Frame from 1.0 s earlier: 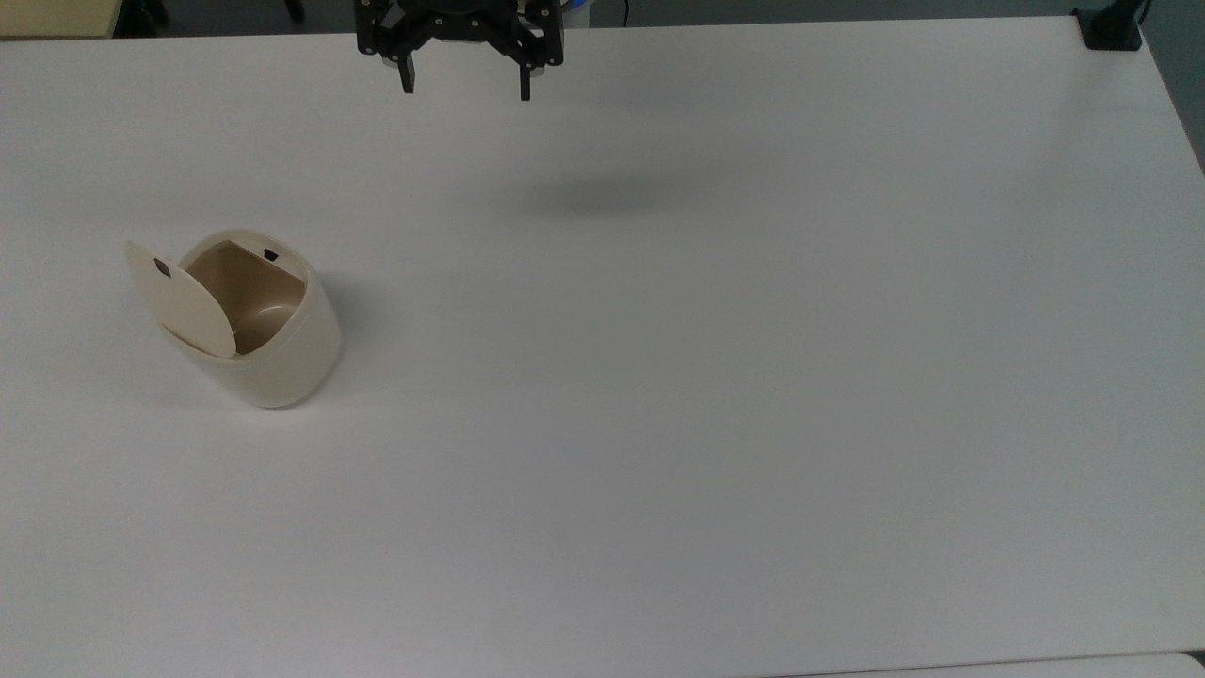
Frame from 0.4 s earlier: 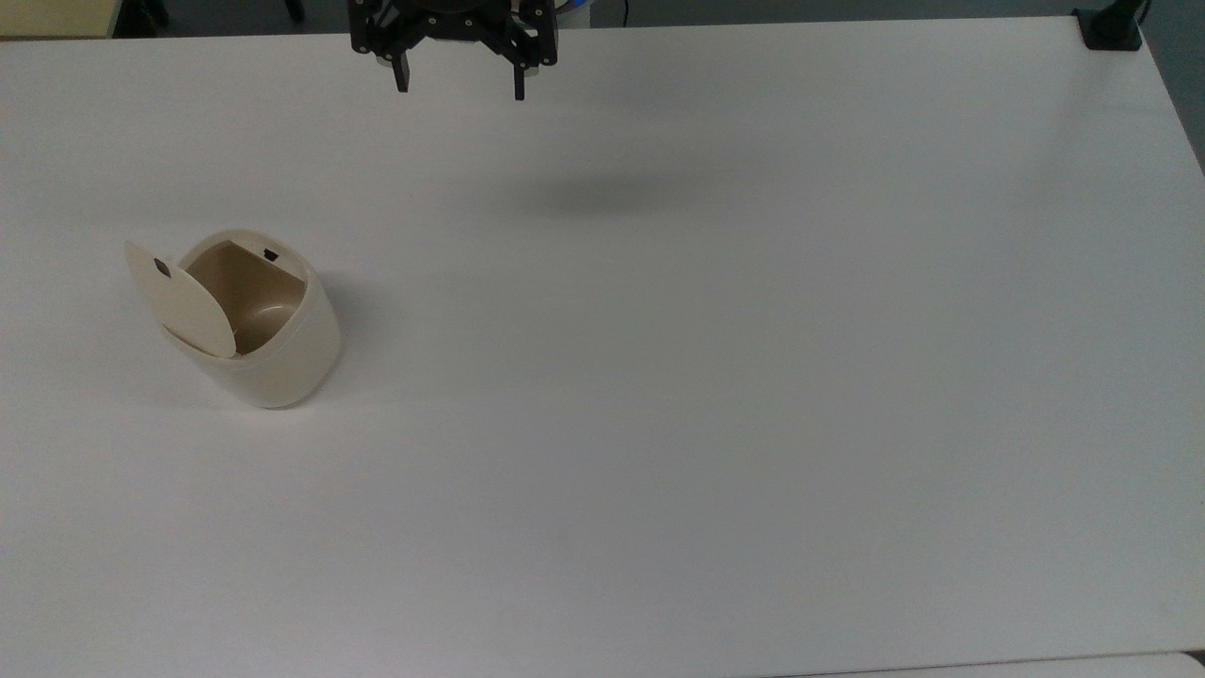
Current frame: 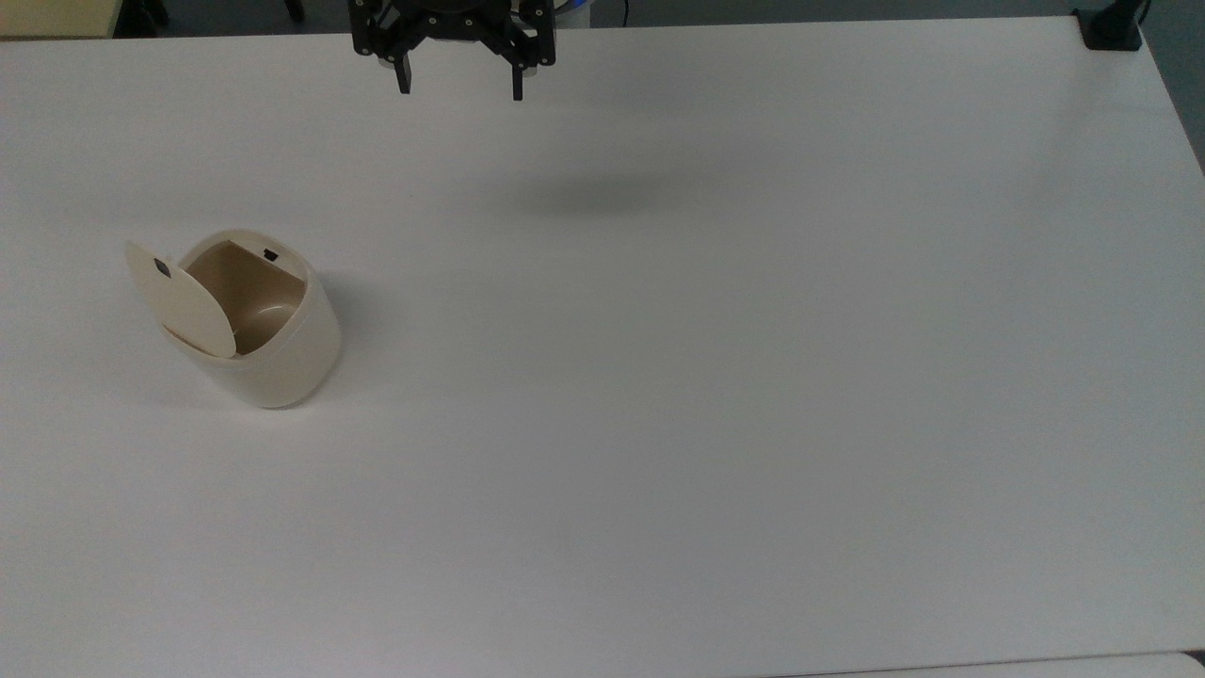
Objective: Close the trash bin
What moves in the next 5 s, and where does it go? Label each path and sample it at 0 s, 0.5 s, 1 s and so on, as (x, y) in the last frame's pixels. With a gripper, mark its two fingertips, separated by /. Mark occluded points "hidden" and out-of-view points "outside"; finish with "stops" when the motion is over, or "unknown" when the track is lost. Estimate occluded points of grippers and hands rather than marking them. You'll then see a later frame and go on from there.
beige trash bin lid: (183, 303) (183, 303) (183, 303) (183, 303) (183, 303) (183, 303) (183, 303) (195, 298) (223, 293) (234, 296) (234, 296)
gripper: (411, 86)/(513, 92) (451, 97)/(476, 98) (450, 95)/(452, 95) (348, 108)/(350, 109) (214, 158)/(216, 159) (117, 250)/(119, 250) (141, 313)/(143, 314) (181, 298)/(183, 299) (240, 273)/(246, 275) (268, 281)/(275, 282) (269, 281)/(276, 283)

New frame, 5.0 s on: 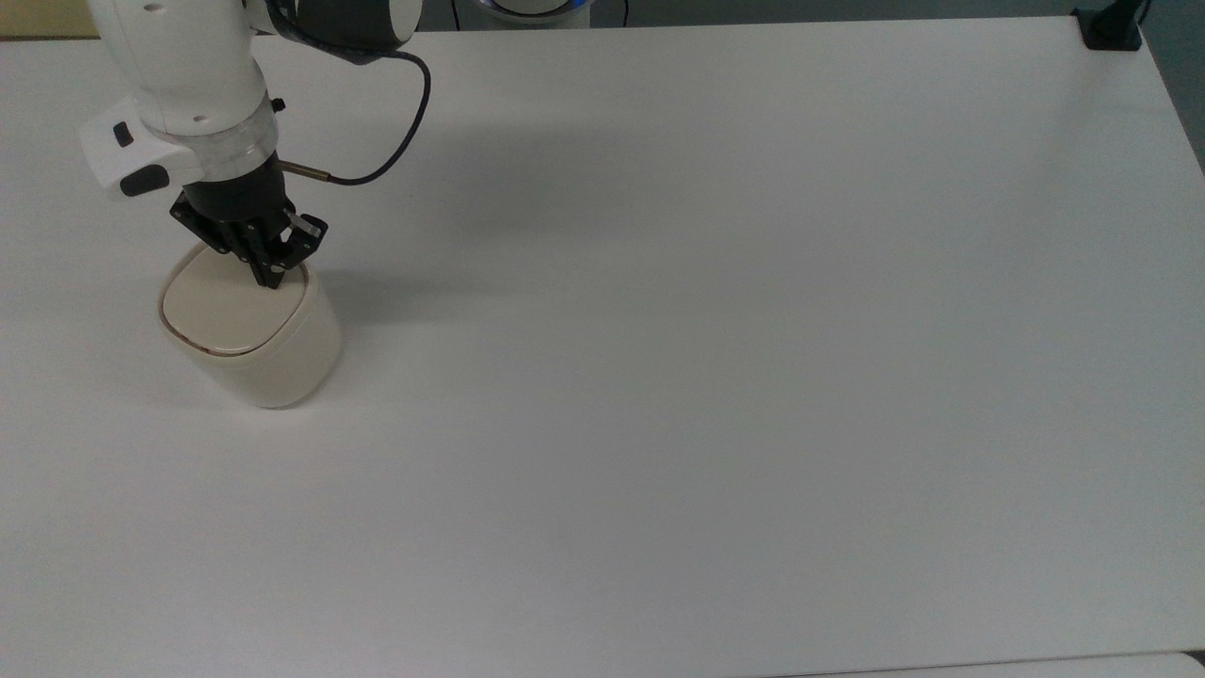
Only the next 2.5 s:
gripper: (269, 281)/(276, 283) (270, 276)/(280, 278) (396, 203)/(408, 204) (455, 169)/(471, 170) (459, 144)/(480, 145) (451, 139)/(514, 141)

